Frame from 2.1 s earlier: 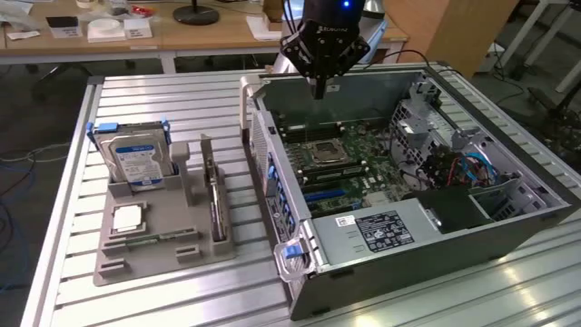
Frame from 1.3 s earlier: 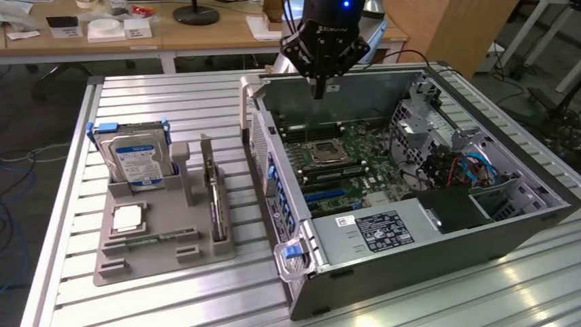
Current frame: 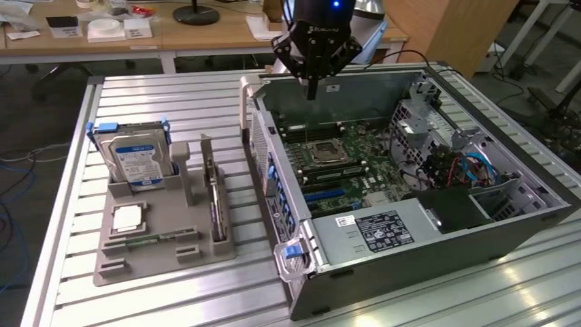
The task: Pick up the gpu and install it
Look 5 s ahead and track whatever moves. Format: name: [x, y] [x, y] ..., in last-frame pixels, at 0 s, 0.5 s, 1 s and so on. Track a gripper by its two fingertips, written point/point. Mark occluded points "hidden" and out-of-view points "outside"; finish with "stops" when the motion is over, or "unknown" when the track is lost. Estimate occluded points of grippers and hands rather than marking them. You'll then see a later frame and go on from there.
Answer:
gripper: [308, 96]/[308, 96] [304, 97]/[304, 97] [302, 97]/[301, 97] [299, 97]/[299, 97] [296, 98]/[295, 98] [293, 98]/[292, 98] [290, 98]/[290, 98] [288, 98]/[287, 98] stops

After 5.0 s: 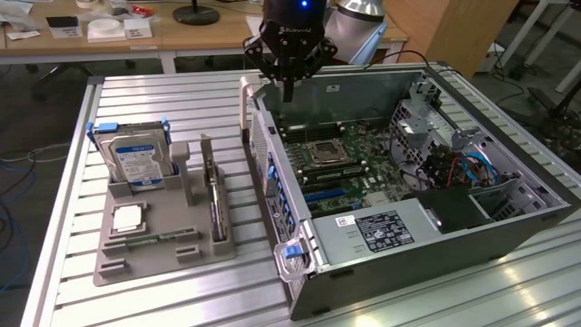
gripper: [285, 99]/[285, 99] [284, 99]/[284, 99] [284, 99]/[283, 99] [283, 99]/[283, 99] [282, 99]/[282, 99] [281, 99]/[281, 99] [280, 99]/[280, 99] [279, 99]/[279, 99] [277, 99]/[277, 99] [274, 100]/[274, 100] [272, 100]/[272, 100]

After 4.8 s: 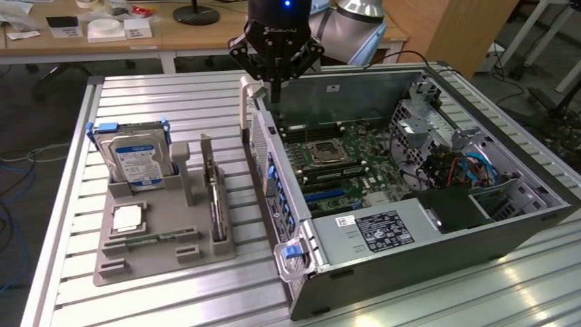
gripper: [273, 100]/[273, 100] [272, 100]/[271, 100] [270, 100]/[270, 100] [270, 100]/[269, 100] [269, 100]/[268, 100] [268, 100]/[268, 100] [266, 100]/[265, 100] [264, 101]/[264, 101] [258, 102]/[258, 102] [249, 103]/[248, 103] [239, 104]/[238, 104]

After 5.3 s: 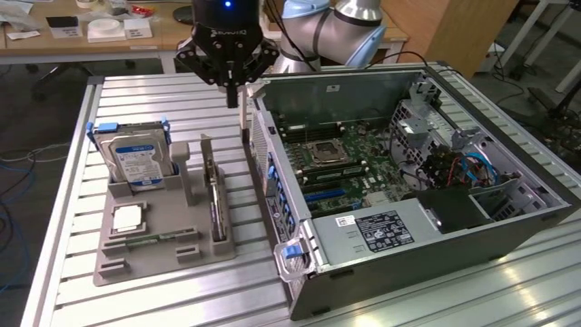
gripper: [233, 105]/[233, 105] [225, 106]/[225, 106] [217, 107]/[217, 107] [211, 107]/[210, 107] [206, 108]/[205, 108] stops

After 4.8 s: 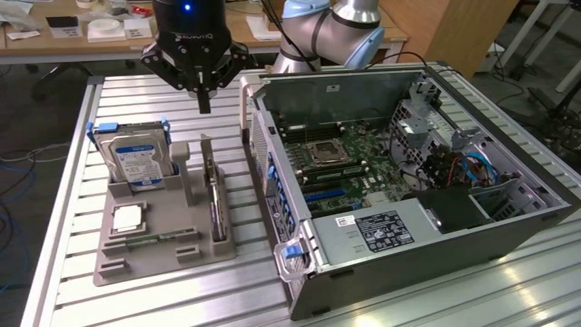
gripper: [205, 110]/[205, 110] [205, 114]/[205, 114] [206, 116]/[205, 116] [206, 118]/[206, 118] [206, 119]/[206, 119] [207, 121]/[206, 121] [207, 124]/[207, 124] [207, 126]/[207, 126] [208, 130]/[207, 130] stops

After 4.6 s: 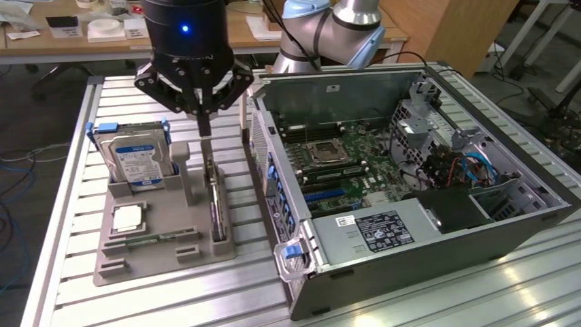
gripper: [206, 133]/[205, 133] [205, 133]/[204, 133] [204, 133]/[204, 133] [204, 133]/[204, 133] [204, 133]/[204, 133] [210, 133]/[198, 133] [217, 131]/[191, 133] stops

